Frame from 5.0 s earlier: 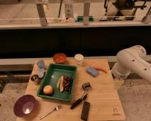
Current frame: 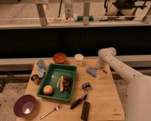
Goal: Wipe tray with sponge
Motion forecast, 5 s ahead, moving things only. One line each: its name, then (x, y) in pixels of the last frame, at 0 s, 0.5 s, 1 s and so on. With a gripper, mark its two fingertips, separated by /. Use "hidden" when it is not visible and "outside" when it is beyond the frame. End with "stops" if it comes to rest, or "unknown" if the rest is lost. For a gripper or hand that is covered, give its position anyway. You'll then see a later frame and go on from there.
robot's right gripper: (98, 75)/(97, 64) (98, 75)/(97, 64) (98, 75)/(96, 64) (98, 76)/(96, 64) (97, 76)/(93, 64) (95, 78)/(91, 66) (94, 76)/(90, 64) (93, 74)/(91, 68) (93, 71)/(92, 71) stops

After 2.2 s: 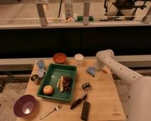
blue sponge: (92, 72) (92, 72) (92, 71) (92, 71) (92, 71) (92, 71) (92, 71) (92, 70) (92, 70) stops
robot's right gripper: (96, 77)/(92, 65) (95, 77)/(91, 65) (94, 75)/(91, 66) (93, 73)/(92, 69) (93, 71)/(92, 70) (93, 71)/(93, 70) (94, 71)/(94, 70) (95, 71)/(94, 69) (95, 71)/(94, 68) (95, 69)/(94, 68) (96, 70)/(94, 65)

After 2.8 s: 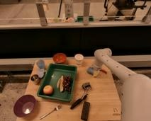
blue sponge: (92, 71) (92, 70) (92, 70) (92, 69) (93, 69) (93, 68) (93, 67) (93, 67) (93, 66) stops
robot's right gripper: (93, 71)/(93, 70) (94, 70)/(94, 69) (95, 71)/(94, 68) (95, 69)/(94, 68) (95, 69)/(94, 67) (95, 69)/(93, 64) (95, 70)/(92, 63) (96, 71)/(92, 63) (95, 68)/(93, 64) (96, 67)/(94, 64) (96, 67)/(94, 63)

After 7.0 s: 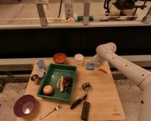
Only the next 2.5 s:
blue sponge: (91, 66) (79, 69) (68, 74) (62, 74) (57, 72) (54, 72)
robot's right gripper: (93, 66)/(93, 66) (81, 69)/(81, 68) (71, 73)/(71, 72) (64, 74)/(64, 73) (59, 70)/(58, 69) (58, 71)/(57, 71)

